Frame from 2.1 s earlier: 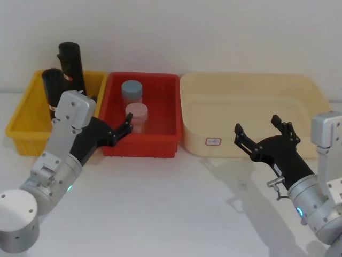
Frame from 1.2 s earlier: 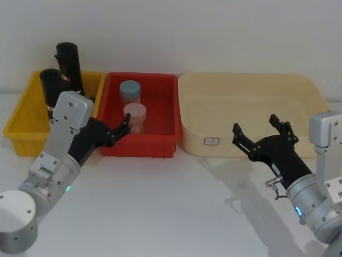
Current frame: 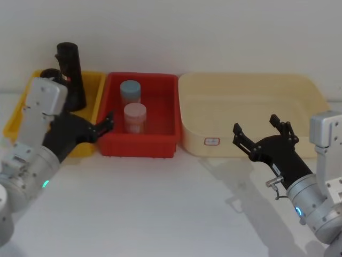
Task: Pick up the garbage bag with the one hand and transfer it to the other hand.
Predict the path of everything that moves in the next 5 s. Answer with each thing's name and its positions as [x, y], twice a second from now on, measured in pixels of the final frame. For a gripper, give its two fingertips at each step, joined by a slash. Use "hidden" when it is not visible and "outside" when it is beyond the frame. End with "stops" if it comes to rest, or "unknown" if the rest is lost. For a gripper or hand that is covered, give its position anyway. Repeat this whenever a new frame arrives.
black garbage bag roll: [59, 103] [59, 103] [59, 103] [59, 103] [59, 103] [59, 103] [59, 103] [59, 103] [56, 102] [53, 101] [52, 100]
robot's left gripper: [95, 94]/[129, 111] [59, 96]/[95, 108] [37, 89]/[73, 100] [36, 88]/[70, 99] [44, 91]/[76, 102] [51, 94]/[81, 105] [56, 92]/[85, 103] [55, 87]/[83, 98] [59, 82]/[85, 95] [64, 81]/[83, 91] [67, 82]/[80, 89]
robot's right gripper: [245, 131]/[280, 123] [245, 131]/[280, 123] [245, 131]/[280, 123] [245, 131]/[280, 123] [245, 131]/[280, 123] [245, 131]/[280, 123] [245, 131]/[280, 123] [245, 131]/[280, 123] [245, 131]/[280, 123] [245, 131]/[280, 123] [232, 129]/[266, 118]

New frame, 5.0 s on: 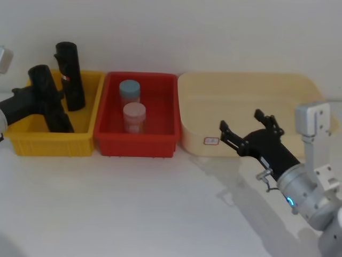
jar with pink lid: [136, 119] [136, 119] [136, 119] [136, 119] [136, 119] [136, 119] [138, 118] [138, 118] [137, 119] [142, 108] [165, 80]
robot's right gripper: [232, 129]/[266, 118] [195, 119]/[224, 105] [143, 105]/[169, 90] [124, 105]/[148, 90] [128, 111]/[151, 95] [135, 117]/[157, 102] [133, 122]/[155, 106] [132, 122]/[151, 108] [134, 120]/[148, 110] [138, 111]/[153, 100] [163, 77]/[180, 66]

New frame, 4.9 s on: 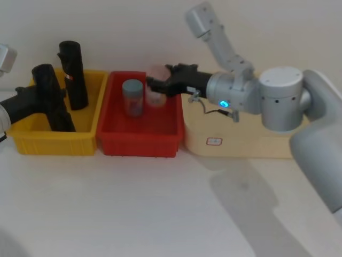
black garbage bag roll: [54, 100] [54, 100] [54, 100] [54, 100] [53, 100] [51, 101] [57, 88] [66, 56] [78, 34] [102, 24] [120, 20]
jar with pink lid: [157, 86] [197, 56] [245, 57] [242, 85] [219, 112] stops
robot's left gripper: [68, 83]/[78, 88] [68, 82]/[78, 88] [68, 82]/[78, 88] [68, 82]/[78, 88] [68, 82]/[78, 88] [68, 82]/[78, 88] [75, 70]/[85, 76] [89, 37]/[97, 45] [102, 17]/[109, 26] [125, 7]/[132, 15] [144, 4]/[151, 12]
robot's right gripper: [156, 85]/[172, 74] [196, 55]/[216, 45] [243, 58]/[265, 49] [243, 85]/[264, 74] [230, 104]/[258, 86] [228, 108]/[255, 91] [227, 109]/[255, 92] [227, 110]/[255, 92] [219, 100]/[245, 80] [193, 79]/[218, 55] [178, 70]/[201, 46]

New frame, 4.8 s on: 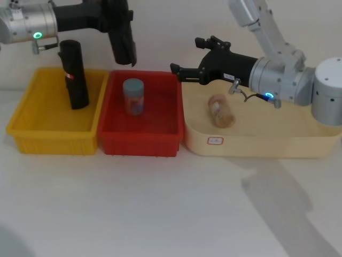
black garbage bag roll: [118, 21] [122, 19] [127, 18] [127, 18] [127, 18] [127, 18] [127, 18] [126, 18] [124, 18] stops
robot's left gripper: [140, 5]/[147, 13] [147, 3]/[154, 11] stops
robot's right gripper: [179, 71]/[203, 47] [181, 71]/[205, 49] [182, 74]/[208, 58] [170, 68]/[197, 54] [157, 64]/[183, 48] [146, 61]/[171, 44] [138, 58]/[163, 42] [129, 54]/[154, 38] [121, 52]/[146, 35] [116, 51]/[140, 34] [111, 49]/[135, 33]

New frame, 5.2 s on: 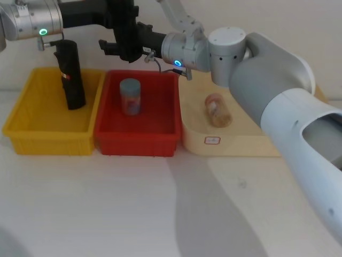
black garbage bag roll: [123, 18] [122, 19] [122, 19] [140, 13] [158, 8] [181, 4] [221, 8] [244, 13] [243, 32] [236, 74] [231, 99]
robot's left gripper: [149, 1]/[156, 9] [149, 1]/[156, 10] [149, 1]/[156, 10] outside/[159, 13] outside/[161, 16] stops
robot's right gripper: [110, 48]/[134, 32] [113, 45]/[128, 35] [113, 45]/[127, 36] [114, 44]/[128, 35] [135, 35]/[150, 26] [172, 27]/[187, 20] [215, 31]/[233, 23] [240, 37]/[260, 27] [240, 42]/[258, 32] [238, 48]/[265, 33] [237, 50]/[268, 32]

